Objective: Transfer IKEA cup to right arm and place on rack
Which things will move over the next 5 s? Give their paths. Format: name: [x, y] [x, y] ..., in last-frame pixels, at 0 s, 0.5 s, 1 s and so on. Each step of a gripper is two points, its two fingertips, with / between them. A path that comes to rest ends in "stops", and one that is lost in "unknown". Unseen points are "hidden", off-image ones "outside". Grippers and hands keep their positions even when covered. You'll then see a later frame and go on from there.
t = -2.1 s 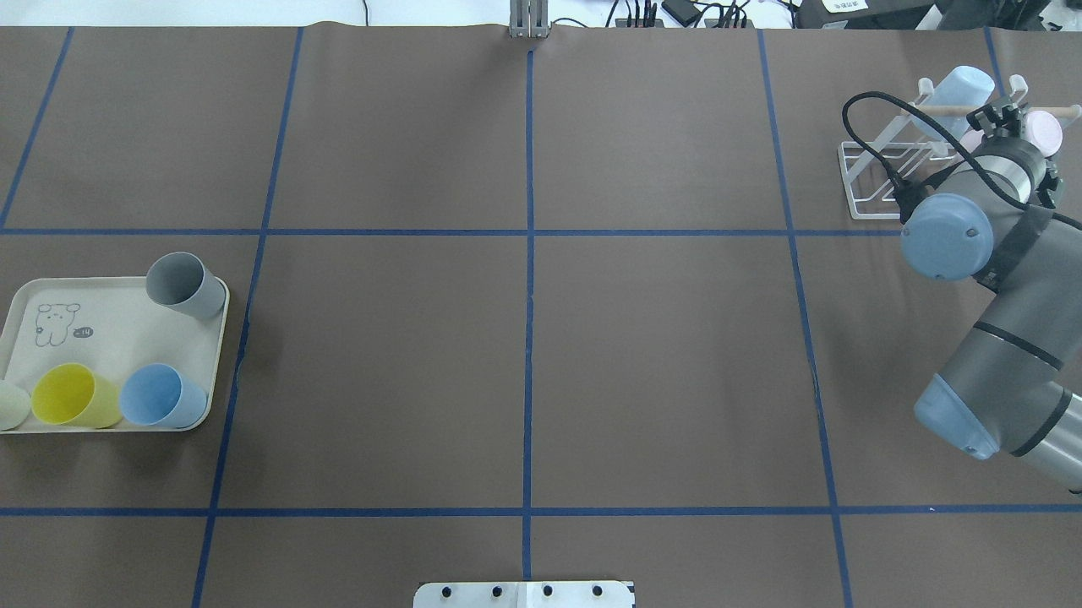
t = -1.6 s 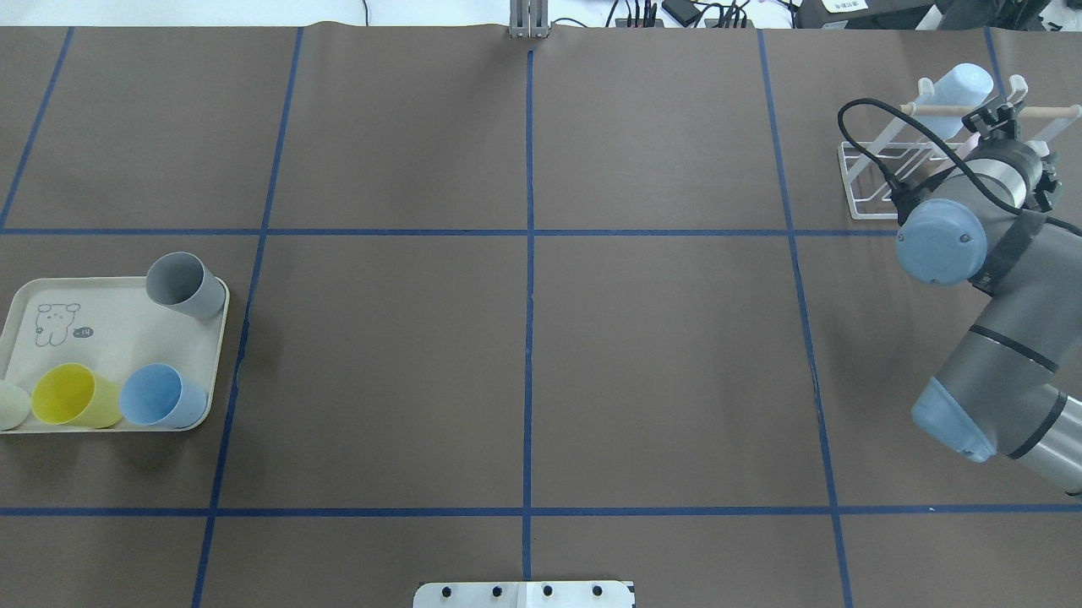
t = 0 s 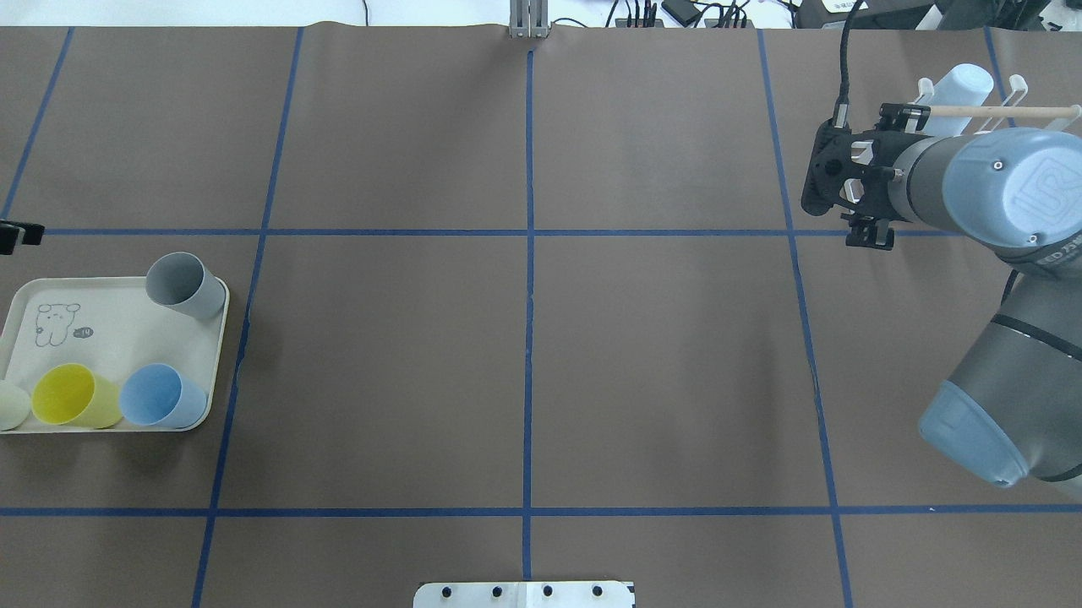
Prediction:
grey cup: [186, 285] [186, 285] [186, 285] [186, 285] [186, 285] [179, 274] [199, 253] [289, 243] [379, 232] [457, 266] [505, 298]
robot's left gripper: [16, 227]/[78, 252] [89, 253]/[144, 269] [106, 247]/[158, 261] [135, 259]/[170, 269] [155, 269]/[165, 272] [149, 267]/[150, 267] [146, 237]/[147, 237] [242, 209]/[243, 209] [377, 229]/[378, 229] [442, 268]/[443, 268] [466, 292]/[467, 291]
robot's right gripper: [811, 216]/[841, 145] [735, 227]/[777, 163] [701, 241]/[741, 179] [701, 244]/[742, 183] [703, 244]/[743, 183] [701, 244]/[741, 183] [664, 251]/[700, 191] [589, 283]/[618, 223] [538, 326]/[565, 259] [528, 348]/[553, 278] [516, 354]/[541, 282]

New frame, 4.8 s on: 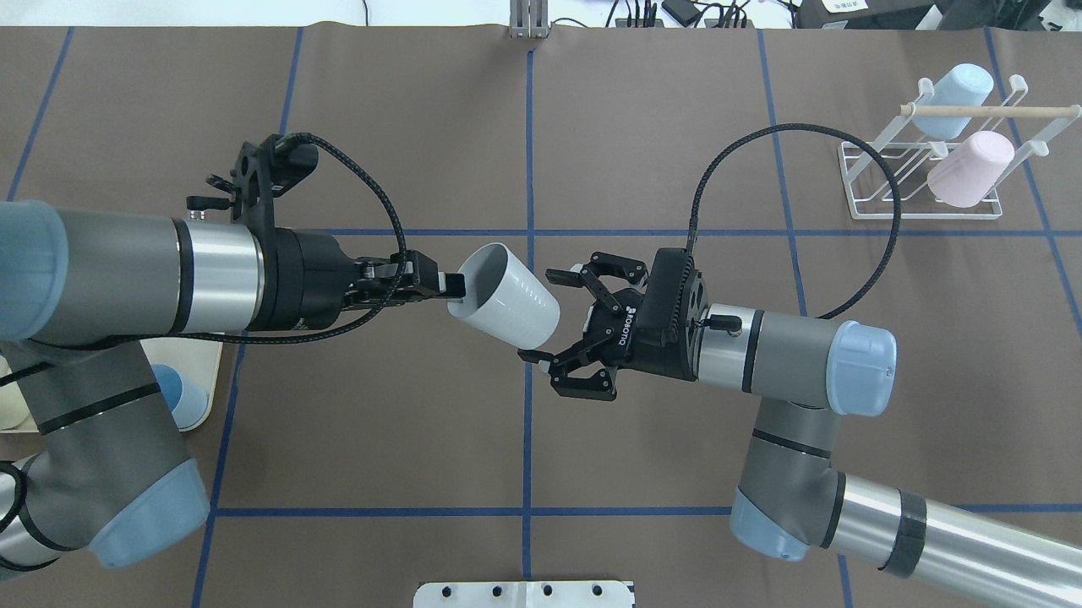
grey cup: [504, 296] [508, 303] [507, 304] [507, 306] [506, 308] [510, 306] [528, 277] [579, 204] [698, 130] [899, 73] [1028, 35]
robot's left gripper: [461, 287]/[462, 286] [467, 294]/[468, 294] [466, 295]/[467, 295] [465, 297]/[466, 296] [465, 298]/[466, 298] [454, 296]/[470, 291] [362, 282]/[414, 274] [177, 254]/[233, 267] outside/[56, 260] outside outside
robot's right gripper: [521, 351]/[546, 279] [512, 358]/[537, 285] [510, 365]/[533, 290] [508, 365]/[532, 292] [505, 362]/[526, 295] [508, 356]/[525, 301] [527, 322]/[547, 271] [579, 244]/[603, 198] [696, 174]/[718, 121] [921, 105]/[929, 43] outside

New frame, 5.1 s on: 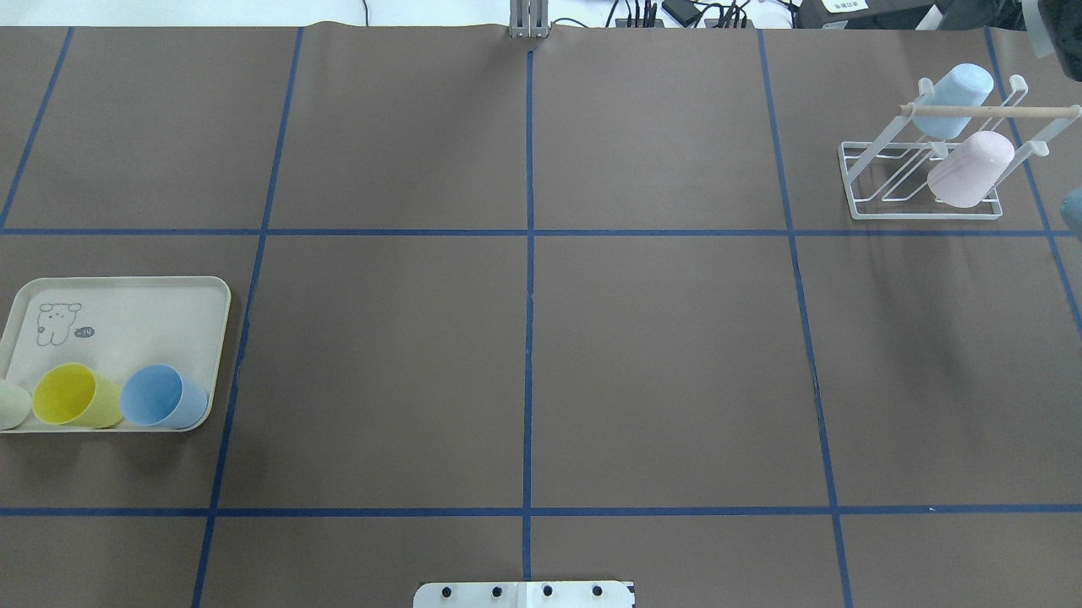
grey cup: [1053, 27] [1050, 23] [1045, 27] [1035, 47] [1034, 57] [1033, 67] [1031, 72] stops
robot's right gripper: outside outside outside outside/[1057, 12] outside/[1059, 22] outside/[1051, 28] outside/[1047, 33] stops

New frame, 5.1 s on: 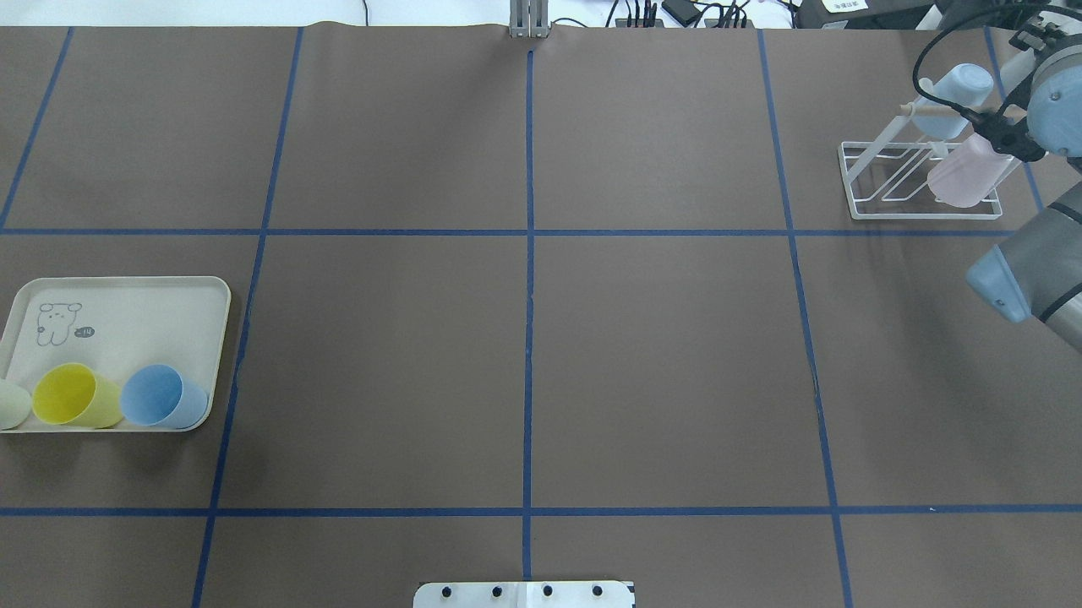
grey cup: [1025, 78] [1019, 81] [1016, 83] hidden hidden hidden hidden hidden [1004, 101] stops
robot's right gripper: outside/[1043, 34] outside/[1039, 36] outside/[1037, 36] outside/[1031, 32] [1063, 55]/[1011, 12] [978, 93]/[967, 26] [902, 145]/[933, 76] [837, 184]/[880, 130] [805, 211]/[847, 160] stops

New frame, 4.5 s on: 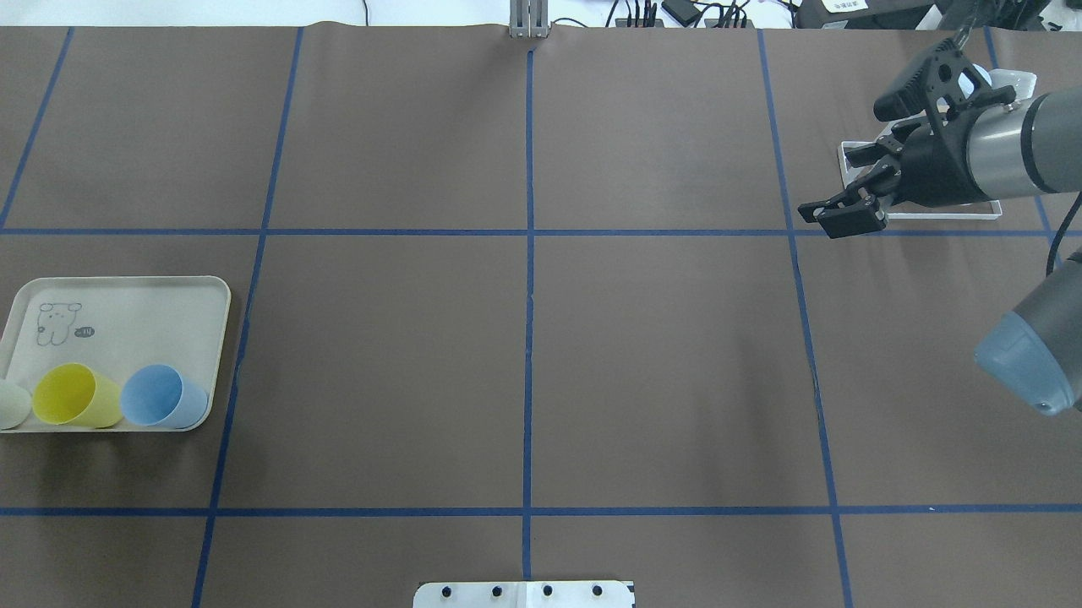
cream cup: [3, 404] [3, 404] [3, 404] [4, 385] [4, 342] [5, 300] [63, 241] [238, 255] [387, 291] [440, 304] [468, 311]
robot's left gripper: outside outside outside outside outside outside [5, 232]/[5, 232] [188, 246]/[189, 246] [357, 287]/[358, 287] [409, 297]/[410, 297] [446, 303]/[447, 303]
robot's right gripper: [802, 213]/[845, 163] [802, 213]/[845, 162] [803, 213]/[845, 163] [802, 214]/[845, 163] [785, 210]/[825, 157] [730, 231]/[763, 175] [638, 290]/[665, 228] [555, 355]/[581, 284] [535, 373]/[557, 296] [522, 388]/[541, 306] [520, 397]/[537, 311]

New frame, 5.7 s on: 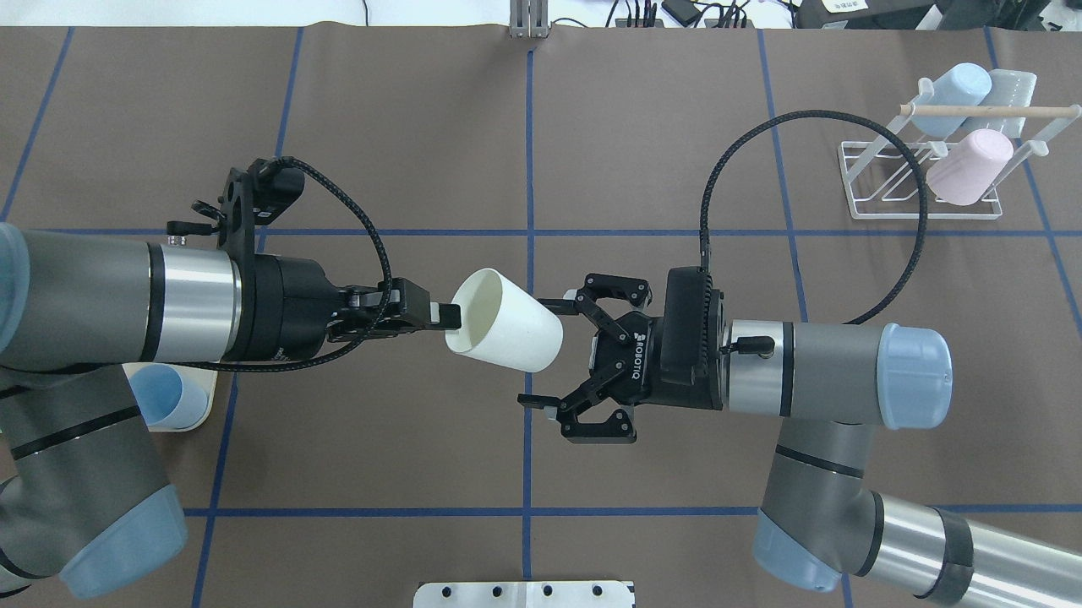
cream cup: [504, 321] [506, 324] [508, 327] [510, 323] [511, 317] [524, 294] [575, 241] [648, 173] [816, 70] [913, 37] [957, 30]
robot's left gripper: [457, 317]/[458, 317] [459, 322]/[460, 321] [461, 324]/[462, 324] [462, 326]/[463, 325] [456, 328]/[470, 324] [418, 322]/[466, 308] [311, 273]/[372, 269] [95, 231]/[160, 255] outside outside outside
robot's right gripper: [521, 396]/[537, 310] [521, 395]/[537, 309] [521, 392]/[538, 307] [524, 366]/[536, 308] [527, 363]/[539, 305] [535, 349]/[547, 293] [588, 278]/[603, 230] [692, 187]/[706, 140] [844, 92]/[851, 39] [978, 22]/outside [1030, 8]/outside

